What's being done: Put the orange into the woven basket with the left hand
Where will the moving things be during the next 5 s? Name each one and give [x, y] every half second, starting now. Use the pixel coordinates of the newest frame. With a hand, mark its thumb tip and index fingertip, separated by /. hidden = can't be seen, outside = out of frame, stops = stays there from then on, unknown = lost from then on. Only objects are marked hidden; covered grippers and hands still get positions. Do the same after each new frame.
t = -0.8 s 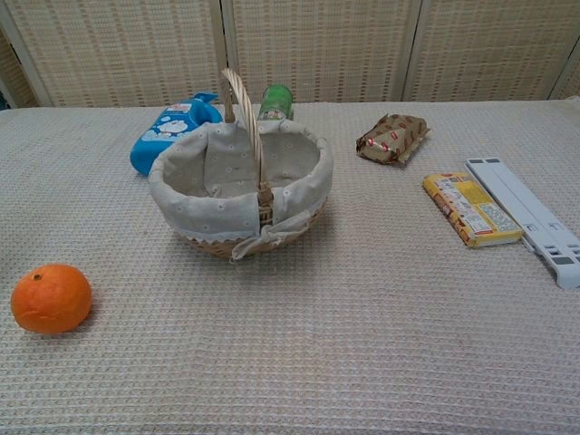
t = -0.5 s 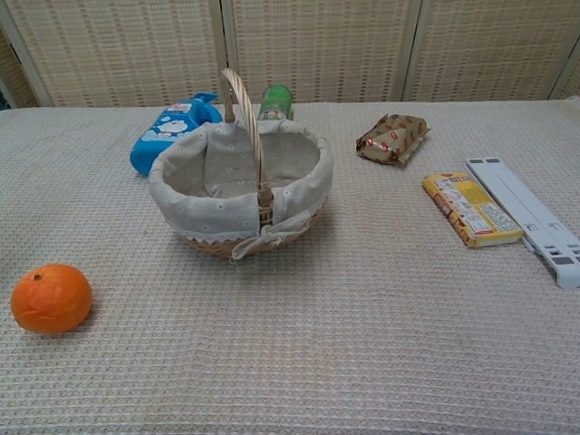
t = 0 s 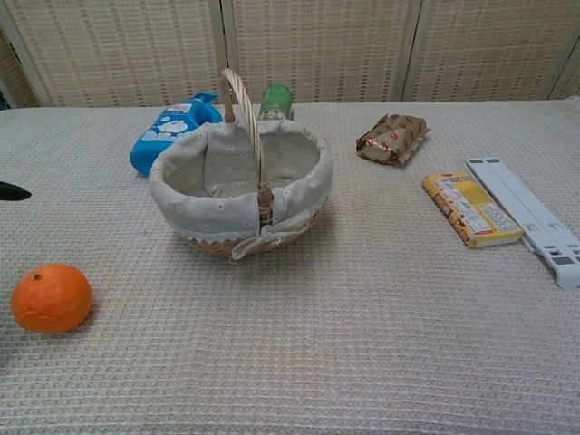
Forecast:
orange: [52, 299] [52, 299] [53, 299] [53, 298] [98, 185] [155, 102] [245, 137] [262, 159] [262, 202] [220, 200] [216, 202]
woven basket with cloth lining: [241, 185] [241, 185] [241, 185] [241, 185] [241, 185] [244, 185] [260, 188] [274, 199] [241, 196] [224, 191] [224, 192]
left robot hand: [0, 308]/[31, 195] [40, 327]/[93, 236] [78, 331]/[122, 249] [86, 324]/[122, 255] [132, 213]/[157, 158] [190, 131]/[204, 93] [277, 165]/[286, 134] [280, 176]/[299, 118] [238, 181]/[266, 118] [162, 173]/[177, 159] outside

